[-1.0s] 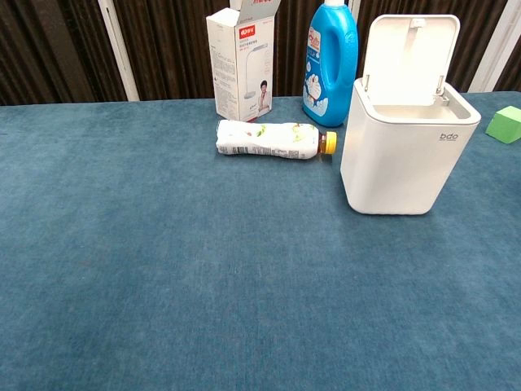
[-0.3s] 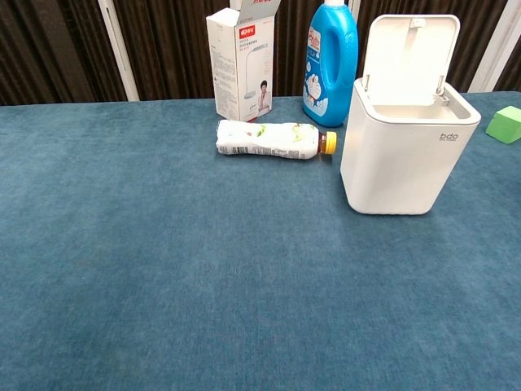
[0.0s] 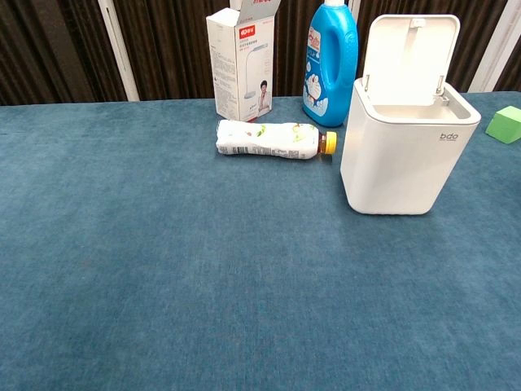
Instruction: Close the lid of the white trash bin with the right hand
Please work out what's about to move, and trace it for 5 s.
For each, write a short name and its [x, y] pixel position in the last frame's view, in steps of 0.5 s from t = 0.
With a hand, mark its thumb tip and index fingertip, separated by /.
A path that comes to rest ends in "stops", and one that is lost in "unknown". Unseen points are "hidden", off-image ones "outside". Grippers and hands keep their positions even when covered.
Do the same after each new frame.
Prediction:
white trash bin lid: [409, 59] [409, 59] [409, 59] [409, 59] [410, 59] [412, 59] [416, 64] [417, 78] [414, 95] [412, 99] [411, 100]
right black robot hand: outside outside outside outside [460, 18]/[439, 7] [448, 29]/[420, 24] [448, 41]/[416, 40] [445, 61]/[409, 64] [450, 89]/[412, 95] [453, 106]/[414, 111] [452, 107]/[413, 112]

